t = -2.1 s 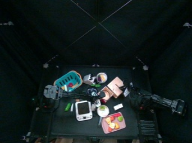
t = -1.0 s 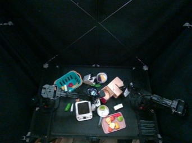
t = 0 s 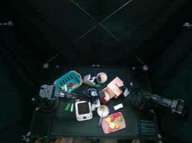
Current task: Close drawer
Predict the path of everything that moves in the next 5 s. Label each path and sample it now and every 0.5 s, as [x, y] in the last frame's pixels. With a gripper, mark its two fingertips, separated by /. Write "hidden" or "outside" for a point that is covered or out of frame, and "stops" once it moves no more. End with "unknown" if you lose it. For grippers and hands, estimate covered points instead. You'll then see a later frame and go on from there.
robot's right gripper: [119, 89]/[120, 89] [119, 89]/[119, 89] [119, 89]/[119, 89] [119, 89]/[119, 89] [119, 89]/[119, 89] [117, 91]/[117, 91] [117, 91]/[117, 91] [123, 84]/[123, 84] [124, 84]/[125, 84] [125, 82]/[125, 82] [126, 83]/[126, 83]

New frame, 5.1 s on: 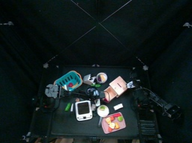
robot's left gripper: [105, 97]/[105, 101] [104, 97]/[105, 101] [104, 96]/[105, 100] [104, 95]/[104, 100] [103, 95]/[103, 100] [103, 95]/[104, 100] [104, 95]/[104, 99] [102, 97]/[103, 101] [103, 97]/[103, 101] [103, 97]/[103, 101] [101, 95]/[101, 99]
robot's right gripper: [126, 83]/[126, 83] [126, 84]/[126, 84] [125, 84]/[125, 84] [125, 84]/[125, 84] [125, 84]/[125, 84] [125, 85]/[125, 85] [124, 85]/[124, 85] [124, 85]/[124, 85] stops

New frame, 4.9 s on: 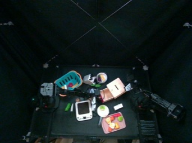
robot's left gripper: [101, 95]/[101, 99] [101, 95]/[101, 99] [100, 95]/[101, 100] [100, 96]/[101, 100] [100, 96]/[100, 100] [98, 97]/[98, 99] [98, 97]/[98, 99] [98, 93]/[99, 95] [99, 90]/[100, 92] stops
robot's right gripper: [123, 85]/[123, 85] [123, 86]/[123, 86] [126, 85]/[126, 85] [127, 86]/[127, 86] [122, 86]/[122, 86] [115, 88]/[115, 88] [116, 85]/[117, 85] [123, 82]/[123, 82] [126, 83]/[126, 83] stops

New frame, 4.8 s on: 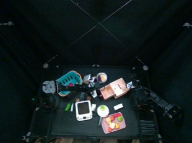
robot's left gripper: [100, 90]/[101, 92] [101, 92]/[101, 94] [99, 91]/[100, 93] [101, 87]/[102, 88] [104, 86]/[105, 88] [106, 85]/[107, 87] [107, 85]/[108, 87] [109, 85]/[110, 87] [109, 85]/[110, 86] [105, 84]/[106, 86] [100, 96]/[100, 98]

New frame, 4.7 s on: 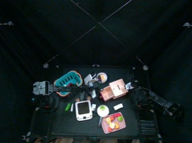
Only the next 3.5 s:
wooden drawer with red front: [107, 93] [108, 93] [108, 93] [111, 92] [114, 91] [116, 91] stops
robot's left gripper: [102, 90]/[102, 92] [100, 97]/[100, 99] [102, 95]/[103, 98] [106, 93]/[106, 95] [109, 91]/[110, 94] [112, 91]/[112, 93] stops
robot's right gripper: [124, 85]/[124, 85] [124, 85]/[124, 85] [124, 85]/[124, 85] [123, 85]/[123, 85] [123, 85]/[123, 85] [123, 86]/[123, 86] [123, 85]/[123, 85] [121, 82]/[121, 82]

